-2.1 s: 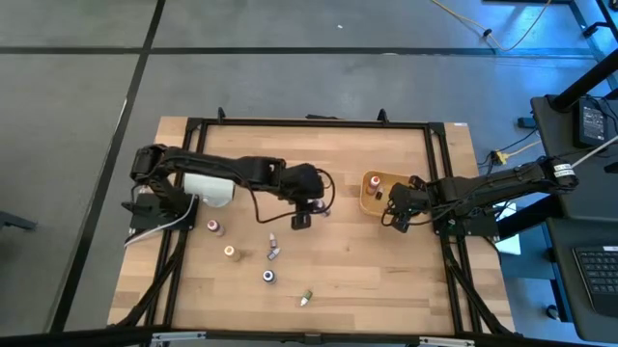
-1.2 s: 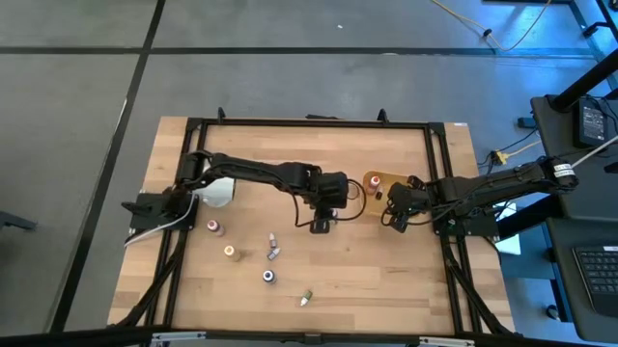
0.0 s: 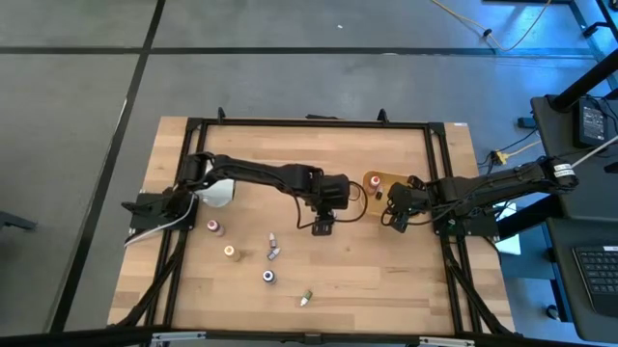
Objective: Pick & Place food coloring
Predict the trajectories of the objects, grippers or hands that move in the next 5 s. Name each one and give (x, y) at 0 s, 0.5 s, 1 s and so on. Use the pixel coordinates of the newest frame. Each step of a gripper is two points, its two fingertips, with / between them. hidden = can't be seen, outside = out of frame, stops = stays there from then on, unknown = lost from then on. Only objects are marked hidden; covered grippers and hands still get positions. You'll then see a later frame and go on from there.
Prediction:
purple food coloring bottle: (330, 218) (330, 218) (330, 218) (330, 218) (330, 218) (330, 218) (337, 214) (355, 205) (373, 196) stops
robot's left gripper: (333, 209)/(333, 222) (327, 203)/(324, 217) (314, 195)/(311, 210) (312, 193)/(309, 208) stops
robot's right gripper: (388, 210)/(393, 201) (375, 203)/(377, 193) (362, 201)/(363, 184) (351, 210)/(350, 191) (335, 221)/(332, 205) (331, 222)/(329, 206) (330, 222)/(328, 212) (337, 219)/(335, 211) (370, 194)/(371, 186) (373, 196)/(375, 189) (376, 196)/(379, 189)

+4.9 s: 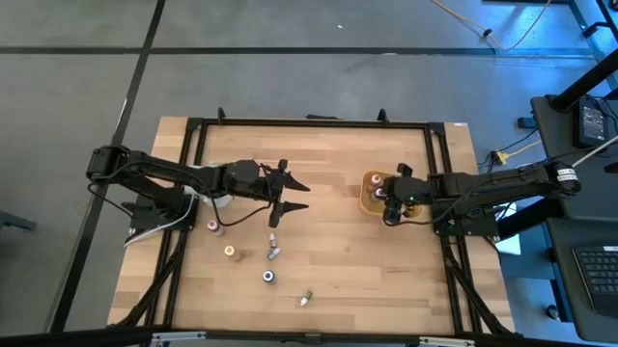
robot's left gripper: (311, 191)/(309, 206) (311, 191)/(309, 206) (311, 191)/(309, 206) (311, 191)/(309, 206) (311, 191)/(309, 206) (311, 191)/(309, 206) (309, 194)/(308, 209) (308, 198)/(307, 211) (261, 209)/(270, 219) (218, 212)/(230, 217) (215, 213)/(226, 217)
robot's right gripper: (377, 196)/(379, 189) (376, 192)/(378, 186) (370, 194)/(373, 186) (368, 193)/(370, 186) (369, 196)/(373, 184) (371, 197)/(376, 182) (380, 193)/(386, 177) (379, 192)/(384, 176) (374, 187)/(378, 170) stops

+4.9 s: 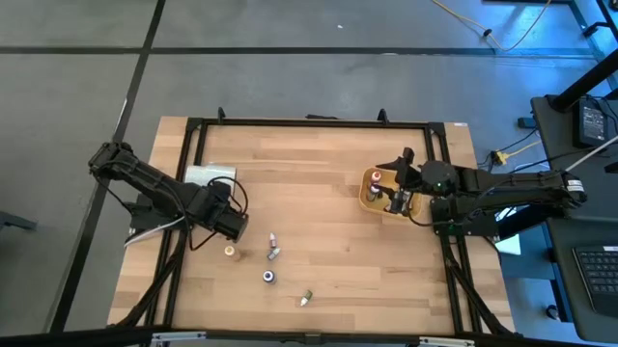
robot's left gripper: (215, 213)/(226, 217) (218, 210)/(228, 215) (217, 210)/(232, 217) (213, 213)/(231, 219) (204, 221)/(221, 227) (207, 223)/(223, 229) (210, 226)/(219, 229) (228, 226)/(235, 230) (282, 202)/(286, 207) (306, 195)/(309, 201) (310, 201)/(312, 207)

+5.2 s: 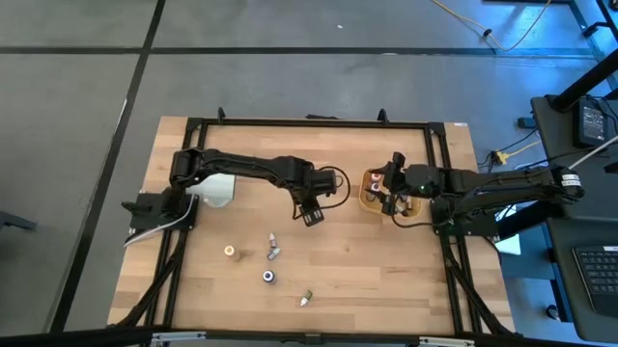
pink food coloring bottle: hidden hidden hidden hidden (310, 208) (310, 208) (310, 208) (310, 208) (344, 203) (385, 191) (395, 185)
robot's left gripper: (308, 201)/(311, 208) (303, 203)/(306, 209) (296, 203)/(298, 209) (310, 215)/(311, 221) (294, 198)/(294, 205) (286, 190)/(287, 197) stops
robot's right gripper: (365, 190)/(369, 173) (365, 190)/(369, 173) (365, 190)/(369, 173) (354, 199)/(355, 182) (328, 206)/(327, 188) (309, 214)/(305, 198) (312, 215)/(309, 201) (311, 211)/(309, 204) (342, 210)/(341, 202) (387, 192)/(389, 185) (394, 186)/(398, 179)

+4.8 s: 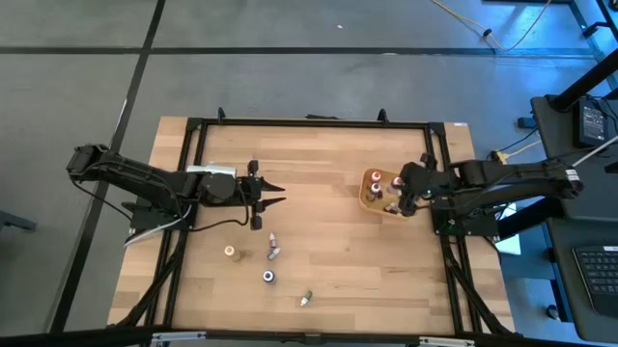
robot's right gripper: (396, 186)/(399, 179) (394, 184)/(397, 177) (386, 174)/(392, 168) (383, 182)/(388, 176) (382, 186)/(386, 180) (383, 184)/(389, 176) (382, 184)/(388, 176) (381, 184)/(389, 175) (382, 180)/(393, 167) (383, 173)/(394, 160) (358, 202)/(357, 183)

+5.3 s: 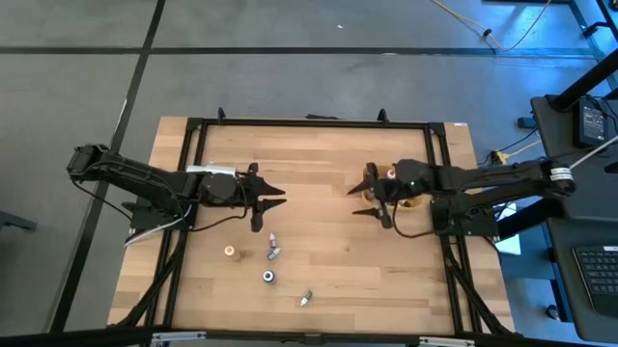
robot's left gripper: (286, 193)/(287, 200) (286, 195)/(287, 202) (295, 194)/(296, 211) (293, 194)/(296, 210) (257, 213)/(263, 226) (238, 239)/(248, 250) (231, 244)/(241, 255) (228, 247)/(239, 258) (228, 248)/(239, 259) (229, 252)/(235, 258) (244, 245)/(249, 252)

